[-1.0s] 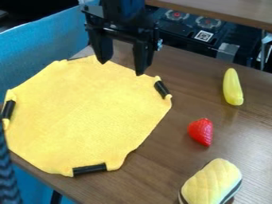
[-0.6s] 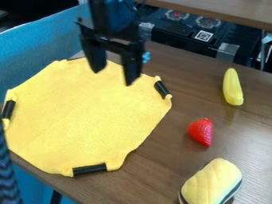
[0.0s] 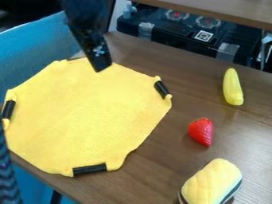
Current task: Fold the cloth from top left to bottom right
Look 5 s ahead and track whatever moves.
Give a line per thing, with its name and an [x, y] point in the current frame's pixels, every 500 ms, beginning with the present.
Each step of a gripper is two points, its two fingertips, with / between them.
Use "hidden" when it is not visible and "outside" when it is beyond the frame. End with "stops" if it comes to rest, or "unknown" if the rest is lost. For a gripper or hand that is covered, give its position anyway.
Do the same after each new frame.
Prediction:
black robot gripper: [89, 55]/[102, 70] [69, 45]/[79, 59] [55, 40]/[66, 54] [62, 43]/[74, 57] [67, 46]/[79, 63] [69, 48]/[80, 64] [72, 50]/[84, 65] [75, 56]/[82, 66] [79, 60]/[83, 65] [83, 62]/[86, 64] [88, 79]/[91, 82]

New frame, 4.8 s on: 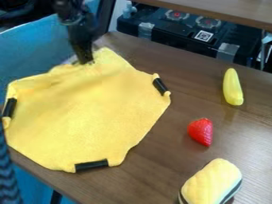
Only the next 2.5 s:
yellow cloth with black tabs: [83, 111] [84, 121] [85, 124] [86, 126] [85, 129] [84, 132]
black robot gripper: [85, 62]/[88, 64] [92, 99]/[95, 104] [95, 118]/[99, 123] [99, 137]/[102, 142] [99, 147]/[102, 152] [98, 152]/[101, 158]

